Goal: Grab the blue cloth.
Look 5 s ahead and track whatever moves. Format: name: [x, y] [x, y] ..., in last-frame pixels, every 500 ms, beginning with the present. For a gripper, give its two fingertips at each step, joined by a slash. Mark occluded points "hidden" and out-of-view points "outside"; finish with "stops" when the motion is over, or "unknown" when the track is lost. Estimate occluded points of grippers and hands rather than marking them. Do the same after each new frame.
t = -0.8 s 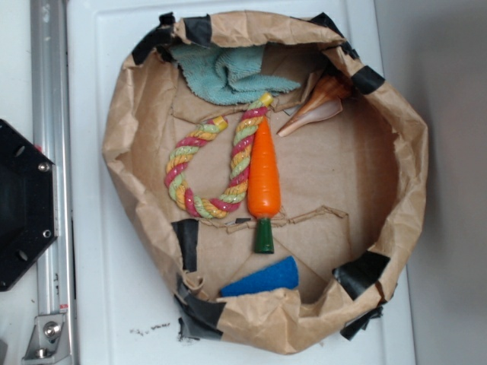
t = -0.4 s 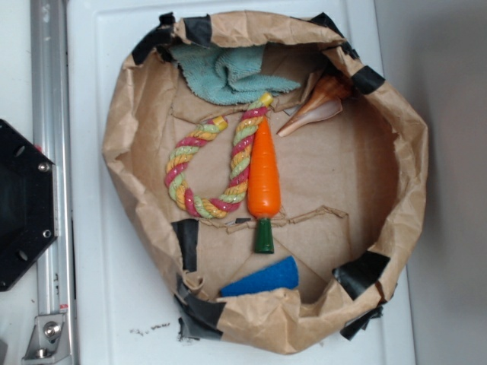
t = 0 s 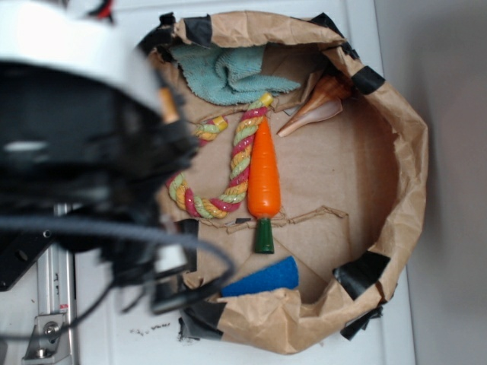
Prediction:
black robot gripper: [129, 221]/[166, 129] [211, 176]/[247, 107] [228, 122]/[263, 70] [202, 75]/[257, 57] [202, 75]/[255, 58] [220, 74]/[237, 66] [214, 88]/[237, 67] [208, 102]/[236, 68] [211, 102]/[241, 63] [210, 94]/[242, 56] [208, 87]/[241, 53]

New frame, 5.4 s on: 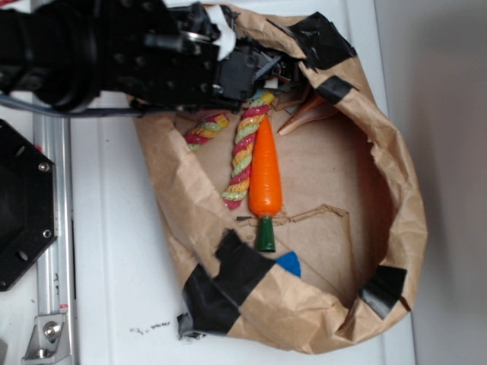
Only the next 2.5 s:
light blue cloth: [231, 73] [231, 73] [231, 73] [233, 85] [235, 96] [237, 108]
black robot gripper: [209, 85]/[243, 55] [216, 85]/[242, 61] [224, 78]/[234, 68] [223, 83]/[234, 75] [222, 89]/[233, 81] [221, 95]/[233, 87]

